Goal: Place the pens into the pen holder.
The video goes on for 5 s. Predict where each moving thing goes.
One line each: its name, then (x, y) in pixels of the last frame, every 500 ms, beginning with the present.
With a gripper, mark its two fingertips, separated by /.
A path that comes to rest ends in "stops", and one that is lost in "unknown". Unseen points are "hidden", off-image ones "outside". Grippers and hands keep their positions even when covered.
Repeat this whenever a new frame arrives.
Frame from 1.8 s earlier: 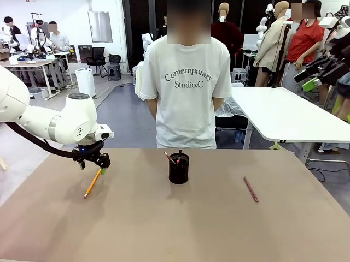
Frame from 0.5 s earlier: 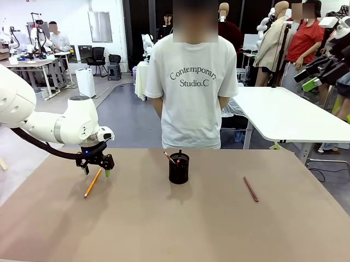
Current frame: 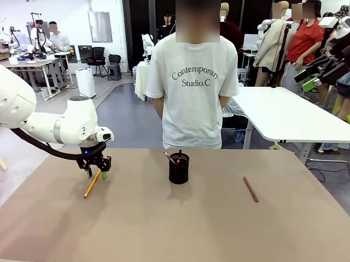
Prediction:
yellow pencil: (93, 183) (92, 184) (97, 182) (107, 163) (118, 140) (120, 128) (120, 130) (131, 129) (153, 124) (172, 124) (178, 126)
robot's left gripper: (104, 177)/(90, 176) (99, 176)/(95, 176) (101, 177)/(99, 176) (111, 161)/(110, 161) (124, 137)/(123, 137) (123, 118)/(124, 118) (123, 120)/(123, 120) (129, 120)/(130, 119) (153, 117)/(154, 116) (175, 117)/(176, 116) (178, 120)/(179, 118)

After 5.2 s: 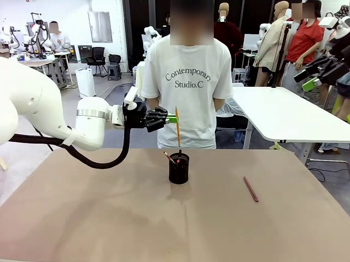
yellow pencil: (178, 127) (176, 137) (180, 140) (179, 159) (178, 164) stops
robot's left gripper: (178, 120)/(179, 118) (175, 131)/(175, 129) (181, 133)/(181, 132) (181, 136)/(183, 131) (177, 137)/(182, 126) (175, 138)/(181, 124) (175, 139)/(181, 126) (153, 138)/(162, 127) (127, 136)/(133, 125) (105, 132)/(109, 120) (105, 134)/(107, 119)

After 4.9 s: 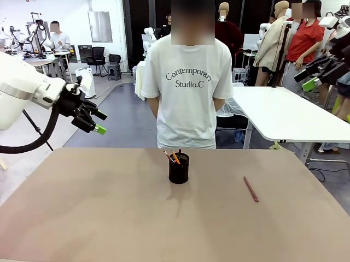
robot's right gripper: (295, 82)/(302, 89) (295, 82)/(302, 89) (295, 82)/(302, 89) (295, 82)/(302, 89) (292, 87)/(298, 92) (281, 100)/(277, 103) (275, 124)/(263, 130) (276, 145)/(263, 153) (275, 147)/(262, 155) (275, 149)/(261, 157) (266, 167)/(245, 170)

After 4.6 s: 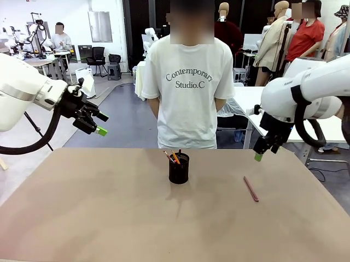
reddish-brown pen: (251, 189) (251, 189) (251, 189) (251, 189) (251, 189) (251, 189) (251, 189) (250, 186) (246, 178) (242, 170) (240, 159)
robot's right gripper: (274, 152)/(259, 158) (266, 170)/(244, 173) (264, 176)/(243, 178) (264, 176)/(243, 178) (262, 177)/(241, 179) (262, 178)/(241, 179) (262, 179)/(241, 180) (259, 181)/(243, 182) (252, 182)/(248, 182) (249, 178)/(246, 178) (234, 144)/(233, 143)

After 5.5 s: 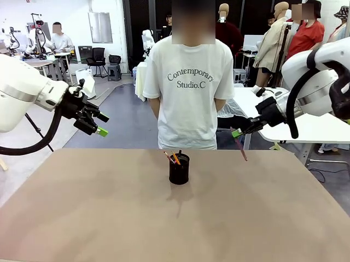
reddish-brown pen: (239, 144) (236, 144) (226, 138) (209, 128) (202, 121) (197, 126) (193, 133) (188, 139) (185, 142) (182, 156) (180, 169)
robot's right gripper: (236, 135)/(235, 134) (233, 134)/(232, 134) (228, 130)/(227, 130) (208, 118)/(208, 118) (201, 110)/(201, 110) (202, 110)/(202, 111) (192, 121)/(192, 121) (189, 130)/(189, 131) (185, 133)/(185, 134) (184, 134)/(184, 136) (185, 132)/(185, 139)

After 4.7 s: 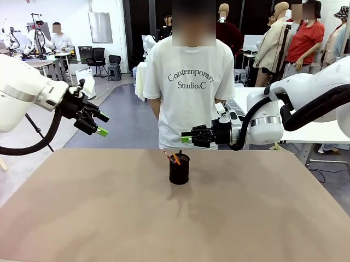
robot's right gripper: (184, 134)/(184, 138) (186, 130)/(186, 139) (187, 129)/(187, 139) (187, 129)/(188, 139) (201, 120)/(203, 129) (219, 111)/(223, 120) (240, 111)/(246, 118) (251, 116)/(256, 124) stops

